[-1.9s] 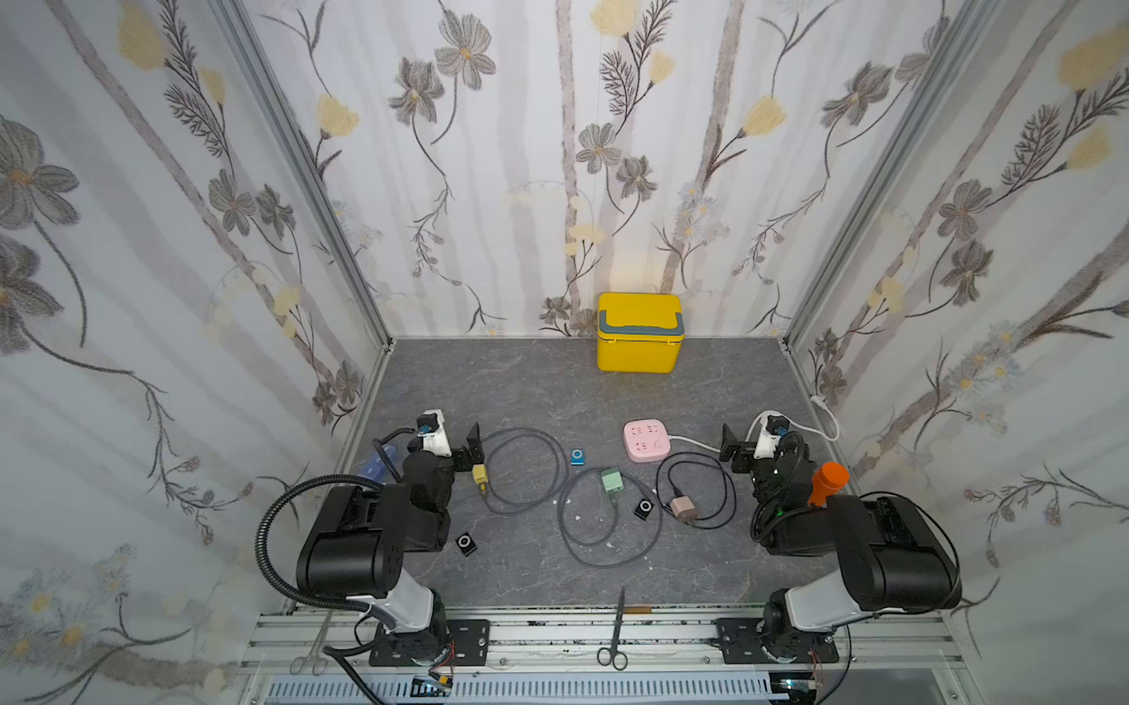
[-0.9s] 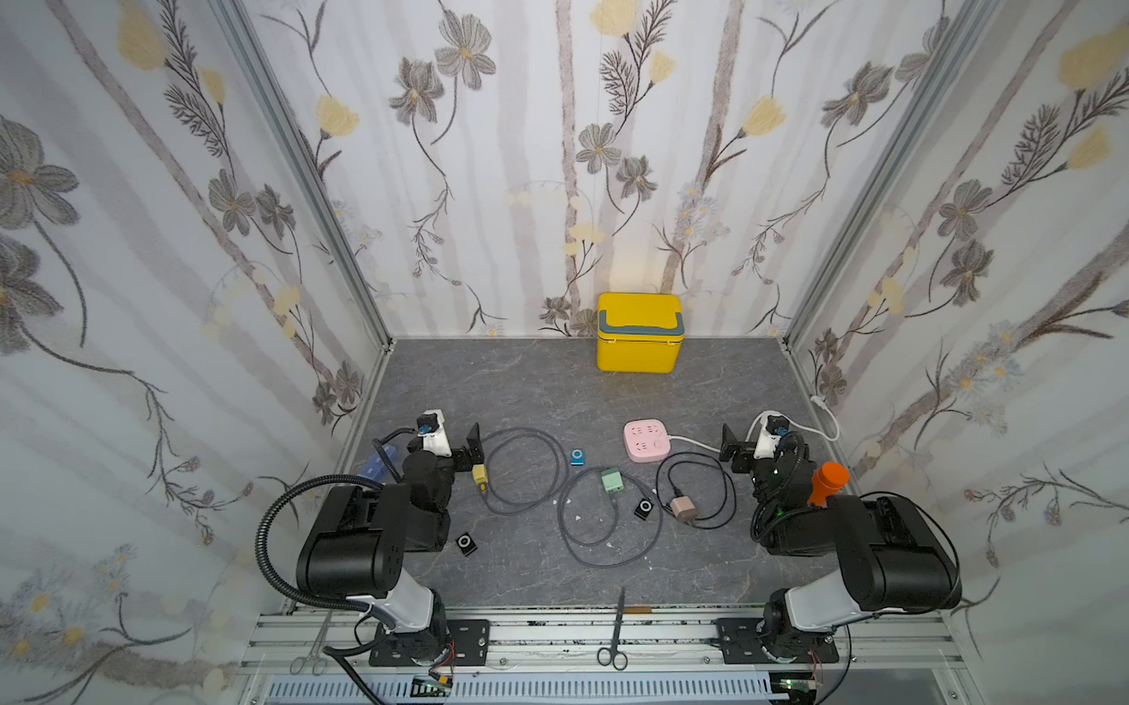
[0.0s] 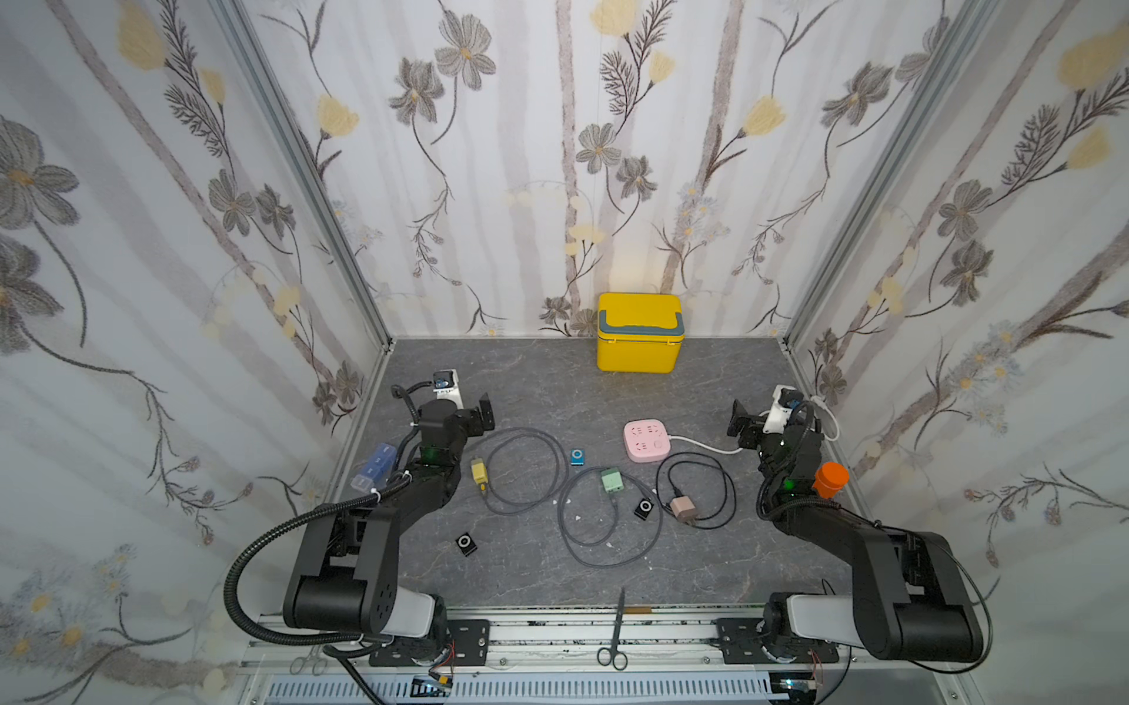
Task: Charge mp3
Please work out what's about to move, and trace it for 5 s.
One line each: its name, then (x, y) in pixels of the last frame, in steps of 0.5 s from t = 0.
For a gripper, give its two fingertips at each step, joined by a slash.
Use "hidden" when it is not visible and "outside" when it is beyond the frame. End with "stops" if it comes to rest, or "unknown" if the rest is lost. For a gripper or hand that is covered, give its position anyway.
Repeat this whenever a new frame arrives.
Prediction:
pink charger plug: (683, 508) (683, 508) (683, 508) (683, 508) (682, 508) (672, 472) (667, 441) (665, 436) (664, 435) (649, 419) (654, 416)
black charging cable: (695, 490) (695, 490) (695, 490) (695, 490) (696, 491) (694, 480) (692, 470) (692, 469) stops
robot's left gripper: (440, 400)/(483, 396) (465, 407)/(509, 403) (499, 419)/(540, 416) (518, 436)/(558, 436) (527, 441)/(567, 443) (562, 454)/(594, 465) (614, 455)/(634, 465) (637, 443)/(656, 452) (651, 441)/(662, 446) (644, 422)/(653, 426) (652, 416)/(657, 421)
robot's right gripper: (740, 398)/(783, 404) (708, 420)/(742, 427) (674, 474)/(702, 477) (659, 494)/(686, 495) (666, 497)/(681, 498) (655, 459)/(667, 463) (653, 430)/(660, 437) (652, 430)/(657, 438) (651, 430)/(655, 438) (653, 426)/(664, 438) (672, 440)/(685, 439)

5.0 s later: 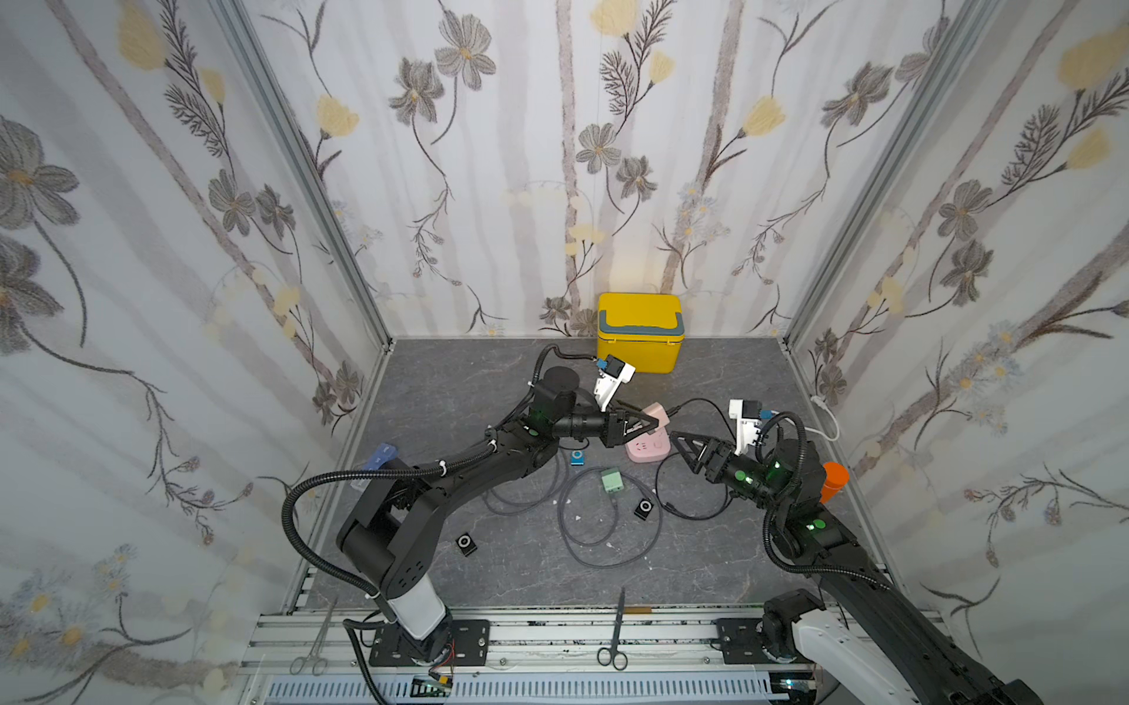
pink charger plug: (654, 416) (659, 423) (656, 416) (649, 420) (656, 434) (656, 439) (660, 442) (660, 441) (660, 421) (674, 406) (673, 406)
robot's left gripper: (652, 416)/(657, 421) (656, 424)/(659, 429) (651, 415)/(656, 421) (644, 428)/(651, 439) (646, 427)/(652, 439) (649, 429)/(655, 441) (652, 431)/(656, 442) (652, 427)/(657, 448) (631, 401)/(649, 430) (585, 392)/(607, 410) (570, 382)/(589, 387)
robot's right gripper: (672, 440)/(685, 439) (672, 444)/(681, 436) (672, 435)/(680, 426) (668, 420)/(674, 424) (665, 422)/(668, 431) (657, 427)/(660, 439) (656, 429)/(657, 435) (659, 429)/(660, 433) (661, 414)/(663, 417) (679, 397)/(685, 398) (674, 403)/(681, 404)

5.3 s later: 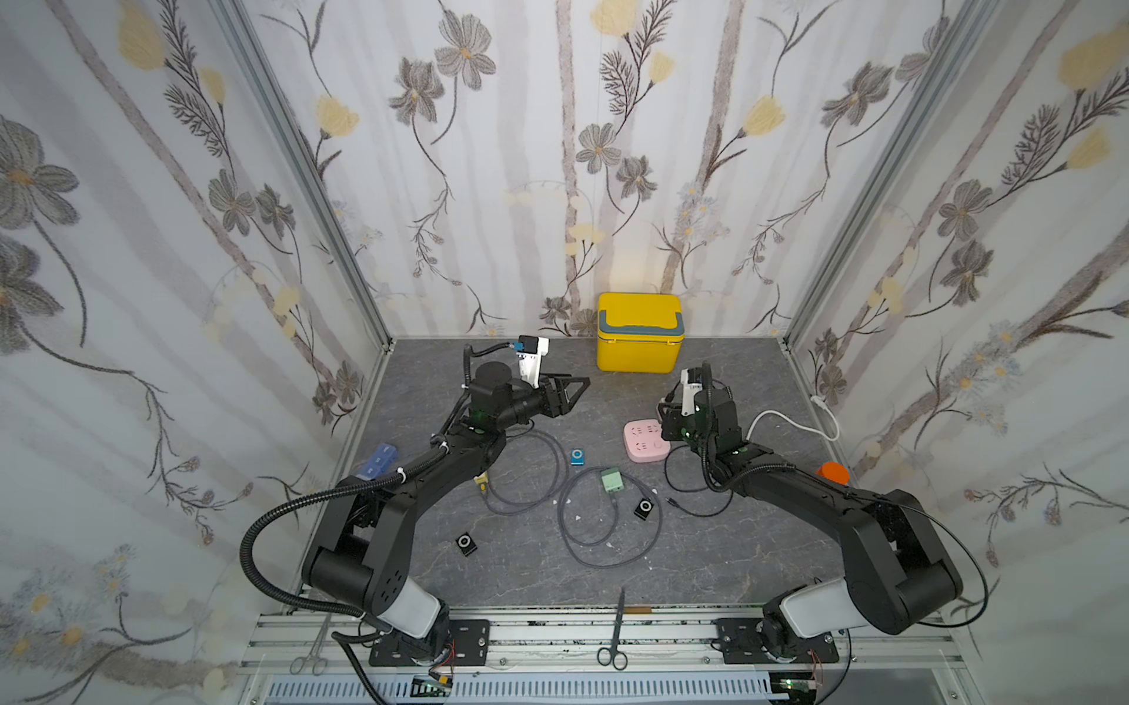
robot's left gripper: (570, 376)/(587, 380) (558, 374)/(574, 372) (559, 379)/(575, 376) (560, 380)/(575, 376) (560, 380)/(576, 377) (563, 382)/(582, 380) (561, 391)/(582, 391) (563, 390)/(586, 393) (564, 398)/(590, 404) (608, 450)/(624, 475) (649, 475)/(656, 500)
robot's right gripper: (662, 400)/(669, 400) (648, 409)/(655, 409) (650, 407)/(657, 407) (649, 407)/(656, 407) (650, 416)/(657, 416) (647, 412)/(654, 412) (644, 403)/(651, 403) (639, 403)/(658, 403) (640, 407)/(661, 404) (683, 431)/(706, 434) (727, 436)/(744, 443)

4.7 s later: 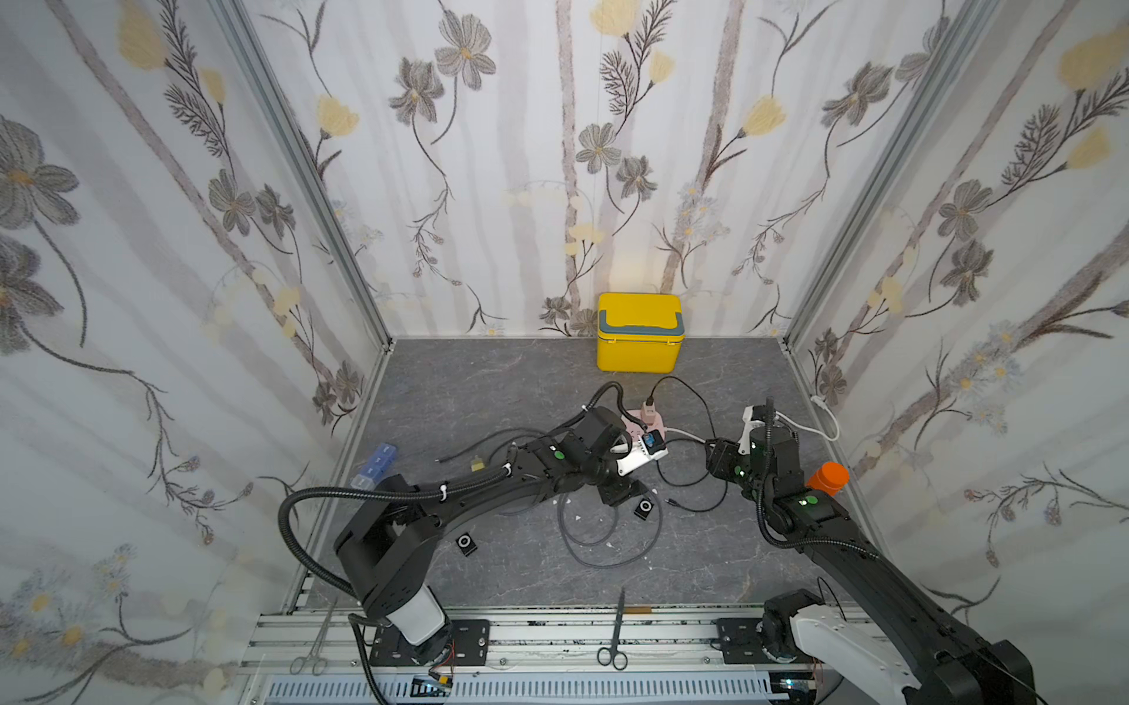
robot's left gripper: (634, 464)/(645, 491) (661, 479)/(663, 500) (666, 491)/(666, 506) (670, 497)/(670, 513) (675, 498)/(675, 514) (671, 502)/(671, 515) (665, 501)/(666, 518) (669, 502)/(670, 515) (669, 506)/(669, 509) (660, 492)/(661, 495) (668, 475)/(669, 478)
robot's right gripper: (707, 438)/(727, 445) (737, 436)/(751, 444) (738, 435)/(751, 443) (736, 432)/(748, 440) (736, 431)/(748, 438) (738, 433)/(751, 440) (735, 437)/(747, 445) (731, 441)/(743, 448) (729, 446)/(741, 453) (711, 460)/(719, 468) (682, 470)/(688, 483)

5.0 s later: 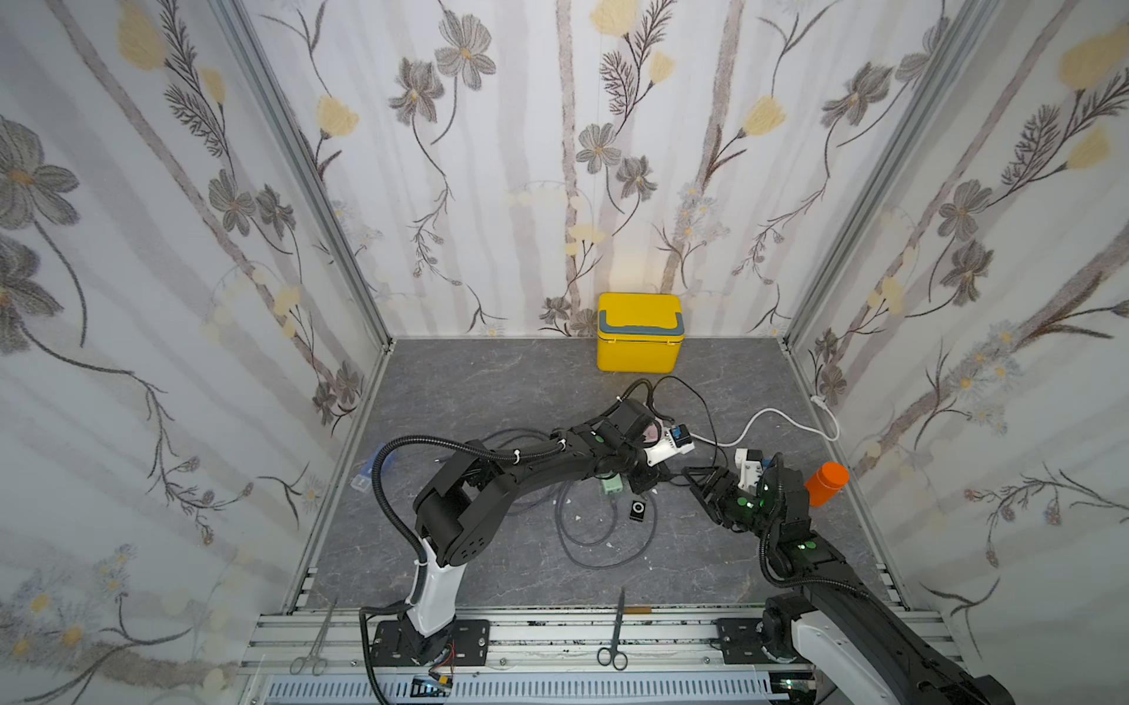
robot's left gripper: (668, 475)/(669, 478) (677, 474)/(678, 477) (676, 467)/(681, 481) (636, 437)/(647, 445) (638, 421)/(642, 422) (643, 424)/(646, 425) (645, 428)/(647, 429) (642, 426)/(643, 426) (638, 415)/(639, 416) (632, 425)/(633, 426) (632, 427)/(633, 428)
robot's right gripper: (682, 470)/(688, 483) (679, 462)/(682, 473) (679, 456)/(679, 456) (672, 429)/(672, 429) (654, 414)/(654, 414) (648, 411)/(648, 411) (648, 411)/(649, 411) (648, 412)/(648, 412) (645, 423)/(648, 422) (642, 437)/(643, 435) (640, 437)/(642, 434)

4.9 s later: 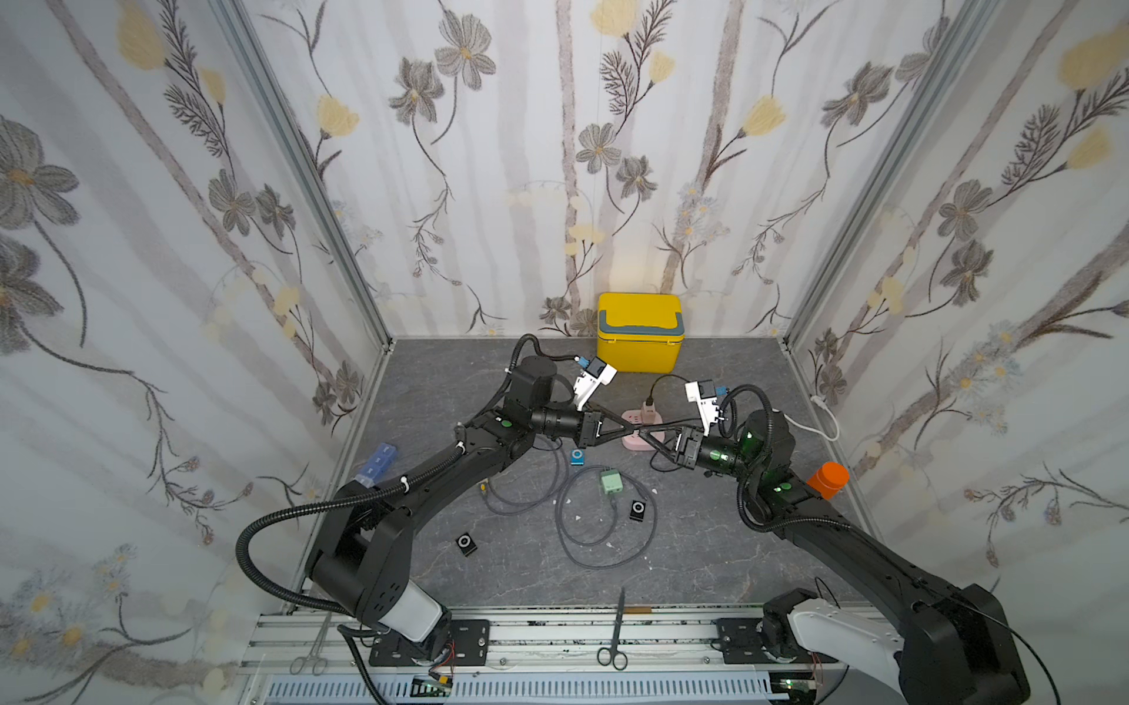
robot's left gripper: (632, 427)/(633, 428) (633, 431)/(634, 432) (632, 433)/(633, 434) (631, 436)/(632, 438) (630, 438)/(631, 440) (631, 440)/(632, 441) (633, 443)/(634, 445) (625, 433)/(632, 443) (621, 459)/(637, 466) (642, 495)/(662, 504) (628, 501)/(649, 508)
robot's right gripper: (640, 438)/(642, 435) (639, 434)/(640, 433) (638, 437)/(639, 437) (634, 444)/(635, 443) (637, 446)/(638, 444) (637, 445)/(638, 444) (637, 446)/(637, 446) (643, 446)/(643, 446) (677, 432)/(677, 432) (695, 442)/(695, 442) (697, 447)/(698, 447)

